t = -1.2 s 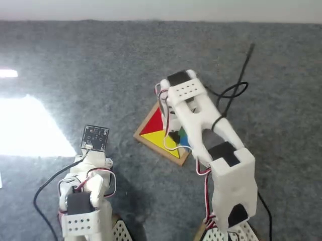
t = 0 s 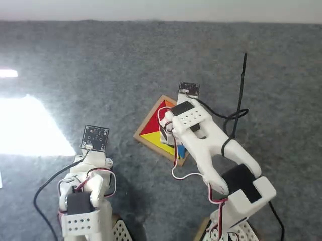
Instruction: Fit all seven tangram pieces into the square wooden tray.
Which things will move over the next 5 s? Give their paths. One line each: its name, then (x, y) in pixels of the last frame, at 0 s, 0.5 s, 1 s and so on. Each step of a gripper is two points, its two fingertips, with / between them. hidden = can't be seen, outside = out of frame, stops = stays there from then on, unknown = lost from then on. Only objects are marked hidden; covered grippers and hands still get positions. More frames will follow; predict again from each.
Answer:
right gripper: (182, 137)/(178, 137) (183, 132)/(179, 132) (184, 128)/(180, 127) (184, 129)/(180, 128) (181, 131)/(177, 131) (176, 131)/(172, 131) (169, 131)/(165, 131) (164, 132)/(160, 132) (166, 134)/(162, 134) (178, 135)/(174, 135) (202, 143)/(198, 143)

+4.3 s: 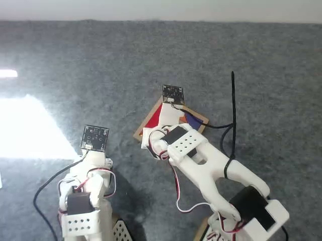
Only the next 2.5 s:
right gripper: (169, 132)/(165, 132) (192, 140)/(188, 140) (216, 149)/(212, 148) (231, 154)/(227, 153) (234, 155)/(229, 153) (235, 155)/(231, 153)

